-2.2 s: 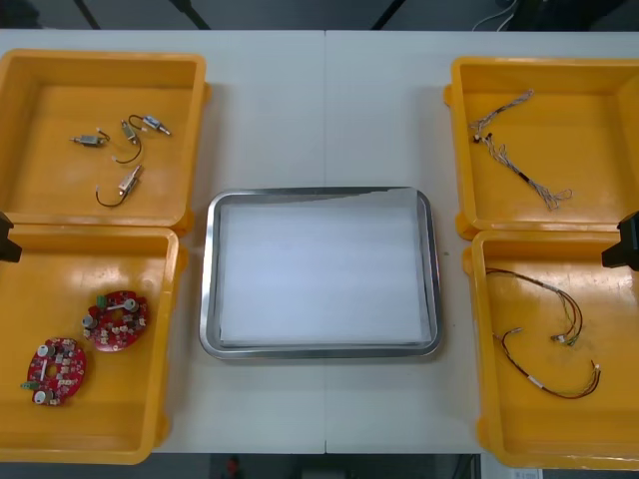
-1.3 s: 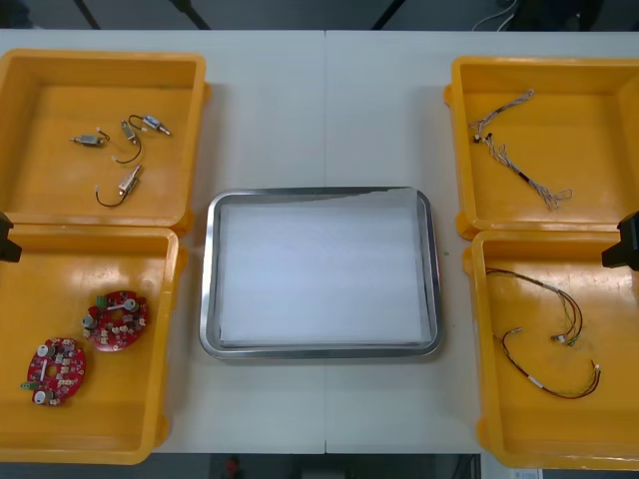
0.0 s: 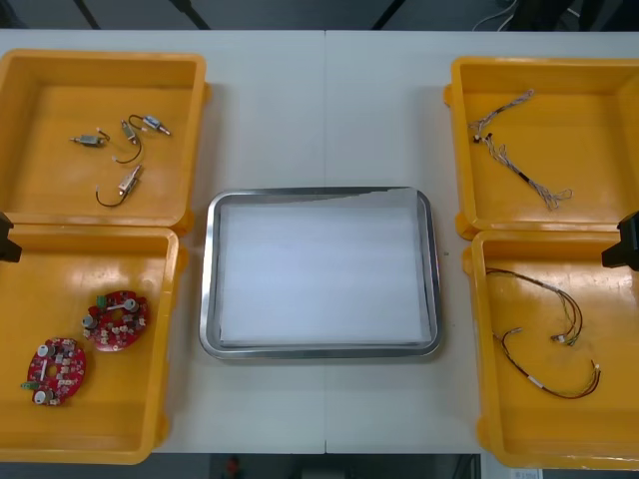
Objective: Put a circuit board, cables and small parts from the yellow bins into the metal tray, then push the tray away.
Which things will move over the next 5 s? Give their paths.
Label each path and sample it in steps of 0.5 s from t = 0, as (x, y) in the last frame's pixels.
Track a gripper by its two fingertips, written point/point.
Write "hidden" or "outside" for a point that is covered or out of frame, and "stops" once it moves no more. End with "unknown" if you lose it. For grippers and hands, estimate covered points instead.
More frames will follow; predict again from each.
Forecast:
left gripper: (18, 261)/(21, 249) (18, 261)/(21, 249) (18, 261)/(21, 249) (18, 261)/(21, 249) (18, 261)/(21, 249) (18, 261)/(21, 249) (22, 266)/(26, 253) (25, 273)/(28, 259) (19, 282)/(22, 268) outside outside
right gripper: (602, 252)/(603, 266) (602, 252)/(603, 266) (602, 252)/(603, 266) (602, 252)/(603, 266) (602, 252)/(603, 266) (602, 252)/(603, 266) (597, 259)/(600, 273) (588, 265)/(593, 279) (566, 269)/(572, 283) (547, 286)/(553, 298) (544, 289)/(550, 300)

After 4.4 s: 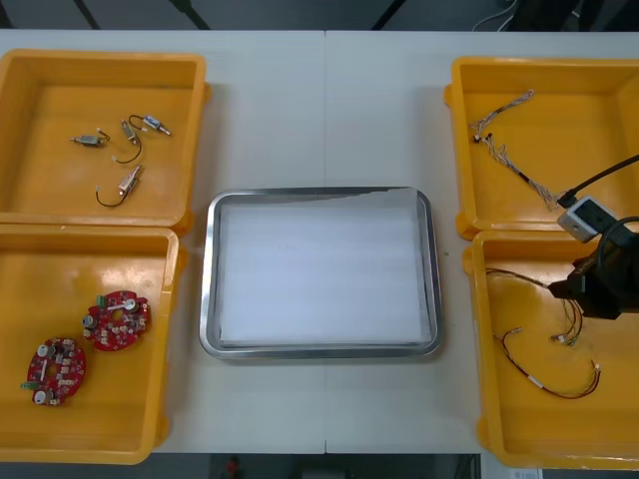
red circuit board: (56, 371) (56, 371) (56, 371) (56, 371) (56, 371) (56, 371) (56, 371) (55, 371) (52, 369) (49, 367) (32, 342)
multicolored cable harness: (551, 300) (551, 300) (551, 300) (551, 300) (551, 300) (551, 300) (553, 299) (560, 297) (583, 289) (607, 281) (602, 275)
left gripper: outside outside outside (38, 341)/(38, 327) (48, 342)/(47, 328) (56, 355)/(60, 338) (58, 357)/(63, 341) (57, 356)/(63, 342) (53, 353)/(59, 341) (49, 350)/(55, 339) (29, 322)/(34, 311)
right gripper: (548, 285)/(554, 297) (545, 288)/(551, 300) (542, 291)/(548, 302) (538, 293)/(545, 304) (535, 292)/(542, 303) (535, 287)/(542, 298) (543, 284)/(550, 296) (557, 281)/(564, 293) (587, 273)/(595, 285) (616, 264)/(625, 276) (609, 255)/(618, 268)

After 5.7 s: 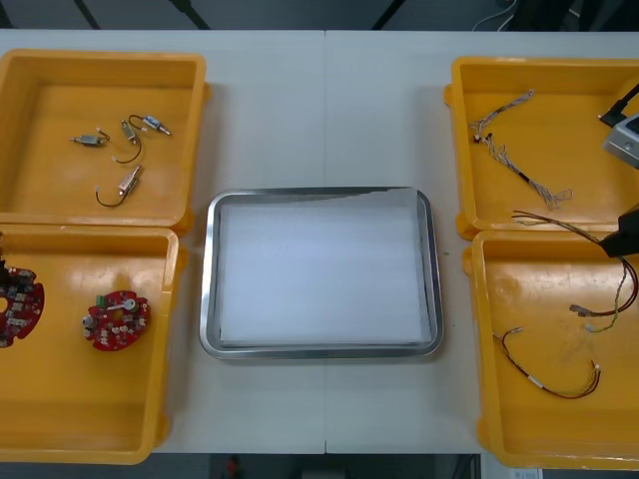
red circuit board: (8, 307) (75, 293) (142, 279) (208, 271) (234, 283) (256, 295) (259, 307) stops
multicolored cable harness: (595, 265) (593, 265) (591, 264) (589, 263) (590, 264) (590, 265) (590, 265) (579, 266) (535, 276) stops
left gripper: (0, 281)/(5, 272) (68, 270)/(75, 261) (136, 259)/(145, 249) (202, 252)/(213, 243) (227, 266)/(238, 257) (248, 279)/(258, 271) (249, 292)/(263, 283) (241, 294)/(272, 277) (227, 279)/(266, 258) (174, 243)/(214, 217) (139, 231)/(179, 203)
right gripper: (600, 242)/(609, 256) (597, 241)/(606, 255) (594, 240)/(603, 254) (591, 239)/(601, 253) (591, 239)/(601, 253) (591, 239)/(601, 253) (591, 239)/(601, 253) (591, 239)/(601, 253) (590, 241)/(600, 255) (587, 245)/(597, 259) (589, 223)/(596, 238)

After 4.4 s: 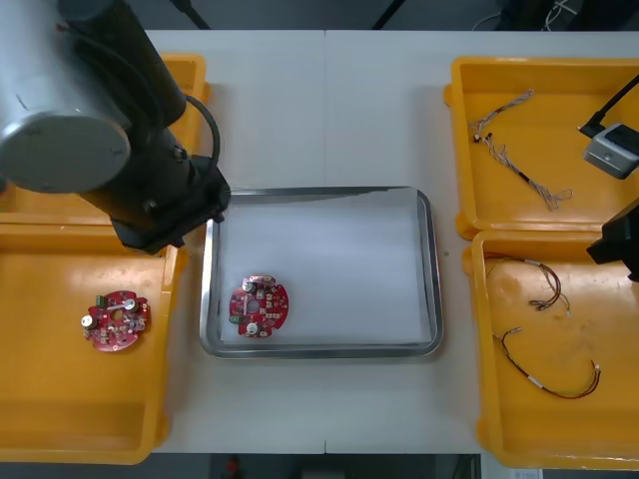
left gripper: (181, 245)/(221, 220) (146, 233)/(186, 206) (117, 223)/(158, 194) (114, 218)/(154, 190) (111, 214)/(151, 186) (80, 199)/(123, 175) (49, 184)/(95, 164) (40, 164)/(83, 143) (35, 141)/(74, 119) (24, 118)/(58, 92) (12, 97)/(43, 68)
right gripper: (587, 249)/(597, 263) (589, 227)/(596, 242) (589, 215)/(594, 230) (586, 241)/(589, 256) (583, 267)/(584, 282) (561, 267)/(562, 281) (540, 266)/(540, 280) (534, 271)/(535, 284) (532, 279)/(533, 291) stops

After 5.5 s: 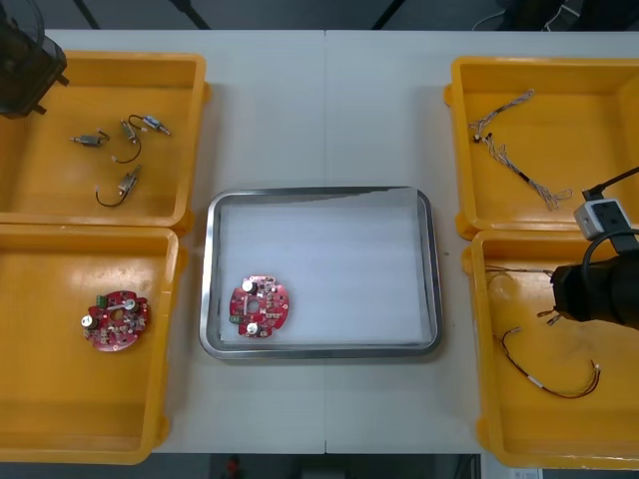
multicolored cable harness: (542, 288) (554, 301) (556, 311) (552, 322) (550, 323) (550, 323) (550, 323) (551, 317) (552, 309) (562, 287) (557, 259)
small silver solenoid with wire: (91, 140) (91, 140) (91, 140) (91, 140) (91, 140) (92, 143) (91, 148) (67, 142) (37, 133) (43, 118) (79, 115)
left gripper: (43, 112)/(67, 83) (64, 139)/(81, 109) (82, 150)/(97, 120) (86, 159)/(101, 130) (88, 162)/(103, 133) (93, 157)/(104, 138) (92, 157)/(100, 146) (65, 151)/(77, 142) (31, 142)/(49, 135) (39, 128)/(60, 121) (77, 122)/(99, 116)
right gripper: (551, 276)/(553, 289) (579, 284)/(583, 297) (582, 296)/(586, 308) (574, 314)/(579, 328) (558, 305)/(565, 316) (546, 309)/(554, 319) (538, 318)/(546, 328) (544, 310)/(551, 321) (553, 298)/(559, 311) (571, 281)/(581, 293) (565, 252)/(576, 264)

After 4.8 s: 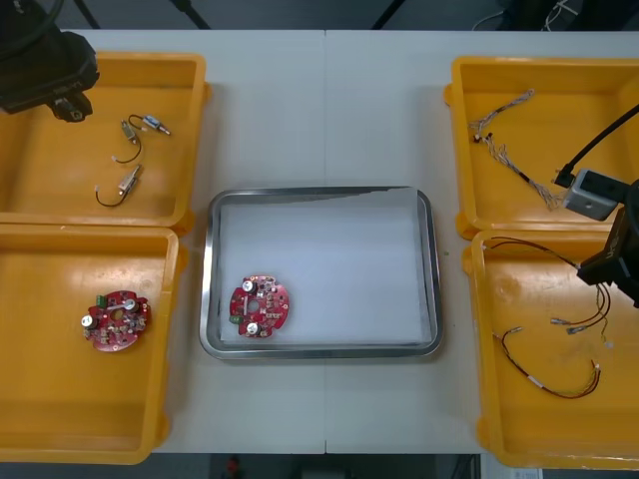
multicolored cable harness: (569, 279) (539, 229) (459, 242) (379, 278) (358, 299) (355, 304) stops
small silver solenoid with wire: (68, 110) (97, 122) (88, 120) stops
left gripper: (65, 119)/(88, 112) (95, 128)/(117, 122) (87, 126)/(110, 121) stops
right gripper: (577, 272)/(588, 284) (547, 223)/(558, 235) (463, 233)/(477, 242) (389, 271)/(399, 281) (363, 289)/(374, 297) (357, 293)/(368, 302) (371, 278)/(382, 286) (390, 258)/(402, 266) (442, 226)/(452, 235) (515, 185)/(524, 197) (546, 177)/(555, 189)

